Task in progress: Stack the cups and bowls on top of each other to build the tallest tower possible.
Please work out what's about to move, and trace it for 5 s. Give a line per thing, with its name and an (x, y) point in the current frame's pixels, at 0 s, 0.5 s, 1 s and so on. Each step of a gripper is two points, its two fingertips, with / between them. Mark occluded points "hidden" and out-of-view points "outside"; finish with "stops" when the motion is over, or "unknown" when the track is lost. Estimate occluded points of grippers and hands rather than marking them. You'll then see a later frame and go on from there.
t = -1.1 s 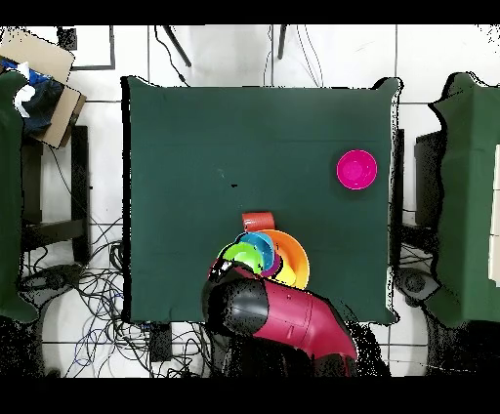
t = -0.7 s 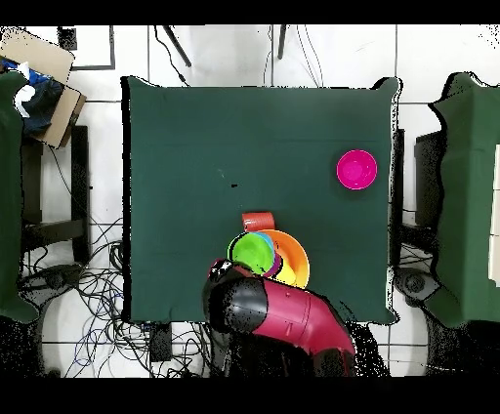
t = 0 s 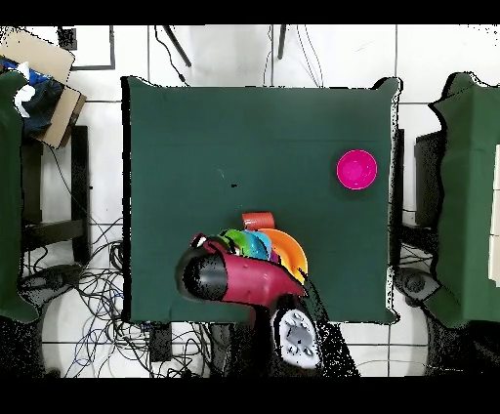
green bowl: (237, 248) (230, 241) (223, 239) stops
blue bowl: (252, 250) (265, 238) stops
yellow cup: (277, 273) (267, 274) hidden hidden (266, 274) stops
gripper: (213, 236)/(228, 241) (198, 233)/(213, 238) (206, 246)/(222, 253) (225, 230)/(241, 239) (252, 251)/(268, 262) (262, 270)/(278, 281) (282, 245)/(298, 257) (280, 222)/(297, 232) (275, 212)/(293, 220) (274, 197)/(293, 204) (274, 194)/(292, 201)

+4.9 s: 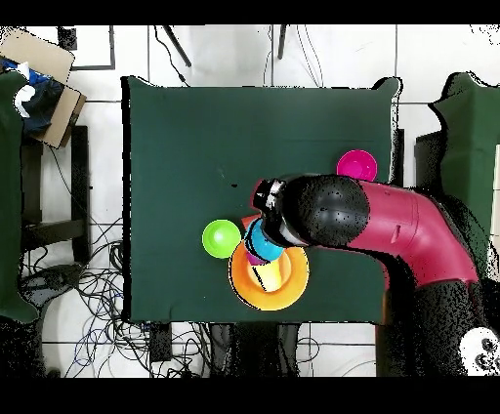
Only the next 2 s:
gripper: (274, 194)/(292, 201) (277, 192)/(296, 200) (280, 190)/(300, 198) (280, 197)/(300, 205) (281, 210)/(302, 218)

